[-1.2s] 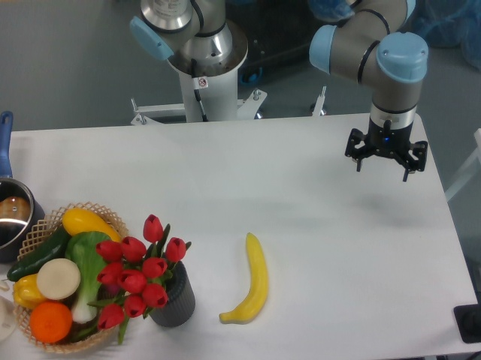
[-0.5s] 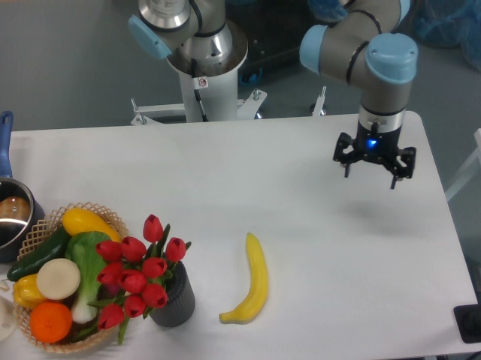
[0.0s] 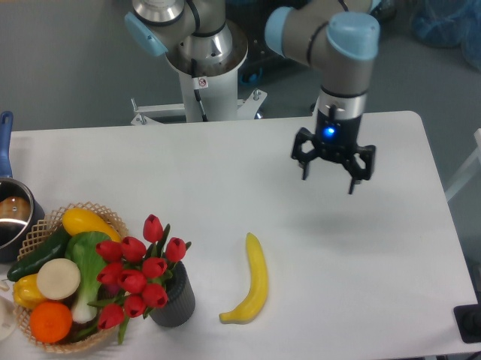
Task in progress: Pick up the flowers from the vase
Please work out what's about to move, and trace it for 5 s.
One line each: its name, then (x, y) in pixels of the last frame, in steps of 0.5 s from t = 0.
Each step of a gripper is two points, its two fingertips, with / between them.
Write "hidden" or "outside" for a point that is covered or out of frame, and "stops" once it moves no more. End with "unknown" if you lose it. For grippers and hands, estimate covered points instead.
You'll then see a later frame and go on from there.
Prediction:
bouquet of red tulips: (141, 274) (141, 274) (141, 274) (141, 274) (141, 274) (144, 275) (152, 277) (163, 273) (180, 259) (207, 244) (236, 227)
gripper: (350, 189)/(307, 177) (304, 192)/(262, 174) (242, 226)/(204, 198) (222, 272)/(186, 237) (180, 281)/(148, 243) (158, 273)/(150, 262) (170, 268)/(167, 266) (174, 263)/(172, 260) (186, 251)/(183, 247) (211, 234)/(208, 230) (228, 221)/(224, 217)

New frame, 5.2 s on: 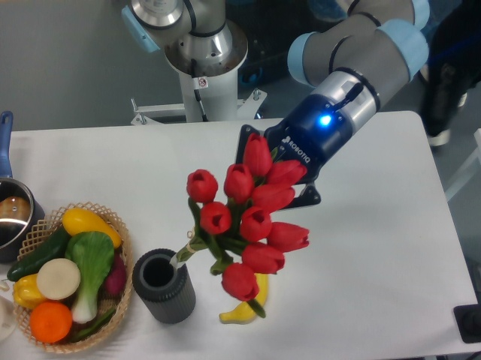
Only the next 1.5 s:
bouquet of red tulips: (245, 221) (295, 199) (357, 213) (402, 230)
gripper: (234, 216)/(230, 212) (276, 195)/(273, 193) (347, 210)/(344, 209) (394, 223)/(392, 222)

